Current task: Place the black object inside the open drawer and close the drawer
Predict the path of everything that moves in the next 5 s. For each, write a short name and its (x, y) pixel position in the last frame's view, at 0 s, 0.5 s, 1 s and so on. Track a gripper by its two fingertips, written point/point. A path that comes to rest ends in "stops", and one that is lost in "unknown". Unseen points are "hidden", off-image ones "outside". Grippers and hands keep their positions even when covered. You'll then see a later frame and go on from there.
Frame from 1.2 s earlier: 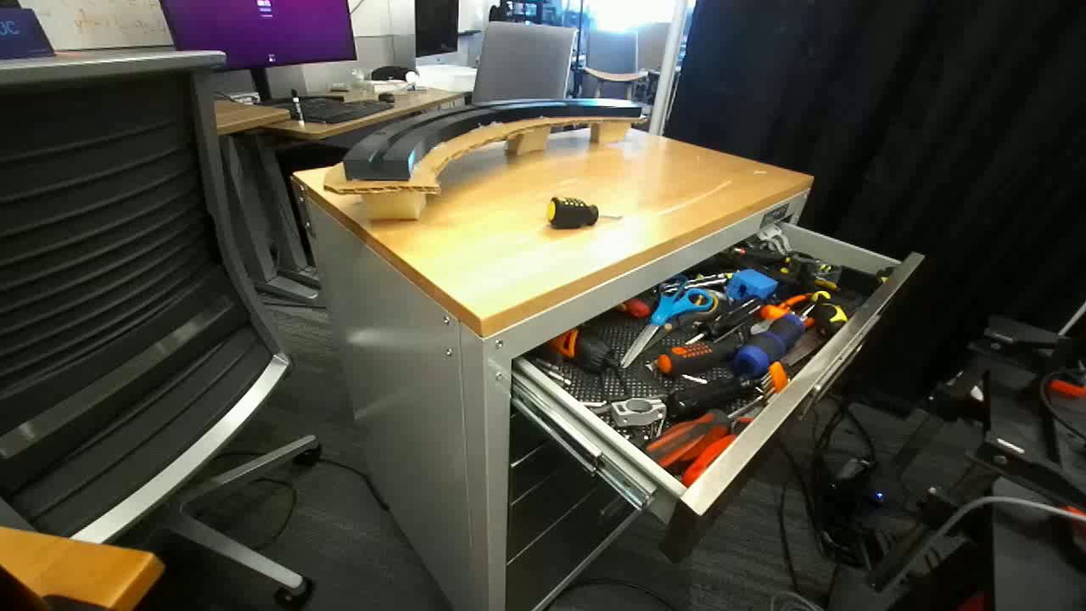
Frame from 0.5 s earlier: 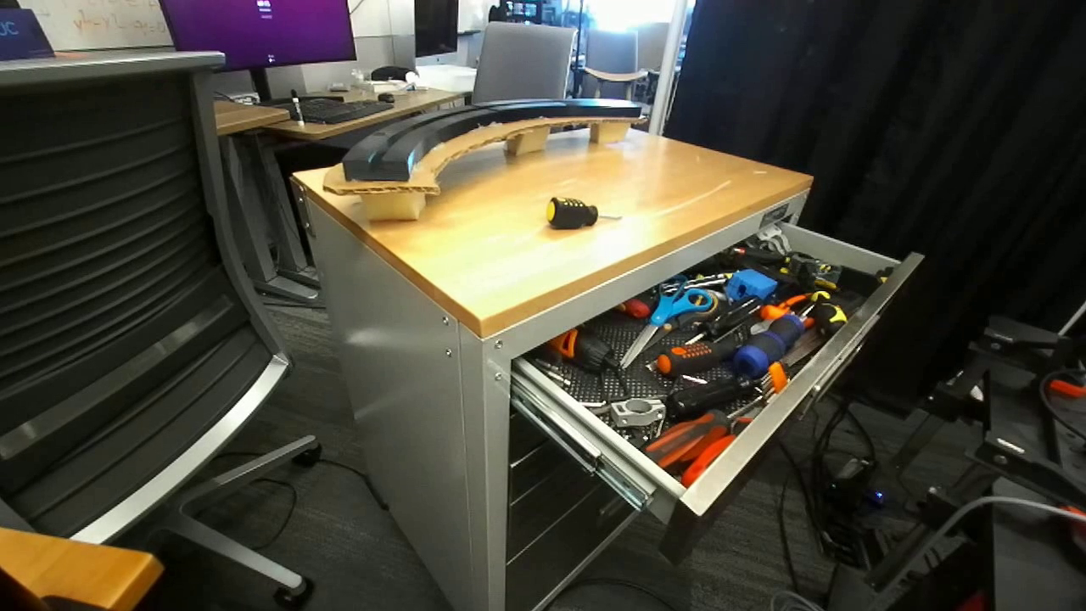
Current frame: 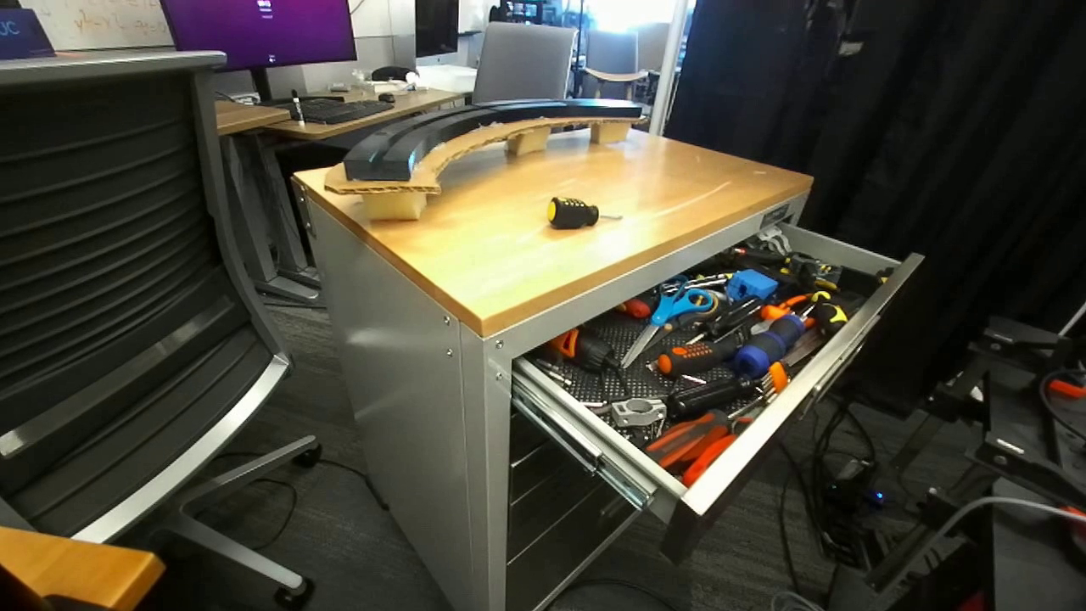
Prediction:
black and yellow stubby screwdriver: (577, 212) (577, 212) (577, 212) (577, 212) (577, 212) (579, 213) (611, 205) (657, 202) (695, 218) (732, 241) (707, 297)
gripper: (809, 57)/(834, 77) (671, 124)/(701, 149) (585, 163)/(616, 188) (586, 169)/(628, 176) (573, 201)/(616, 208) (574, 219)/(597, 224) (600, 206)/(615, 212) (657, 204)/(671, 210) (706, 223)/(723, 230) (732, 241)/(754, 251) (712, 234)/(756, 258)

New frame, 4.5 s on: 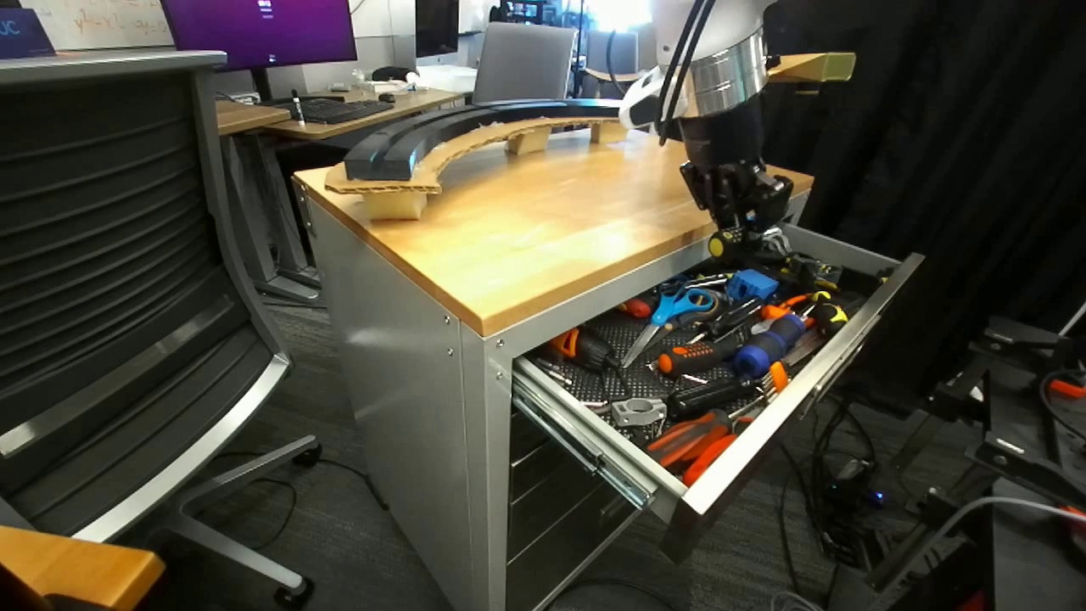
black and yellow stubby screwdriver: (735, 243) (705, 301) (699, 312) (699, 312) (699, 312) hidden hidden hidden hidden hidden hidden
black metal tool drawer: (719, 360) (719, 360) (719, 360) (719, 360) (719, 360) (701, 353) (679, 345) (658, 338) (648, 336) (637, 335) (629, 333)
gripper: (729, 240)/(751, 250) (716, 233)/(762, 258) (816, 229)/(873, 256) (907, 251)/(945, 278) (954, 285)/(959, 305) (907, 314)/(906, 316) (863, 290)/(862, 293) (803, 268)/(803, 271) (779, 253)/(779, 256) (774, 250)/(773, 253) (768, 243)/(766, 246)

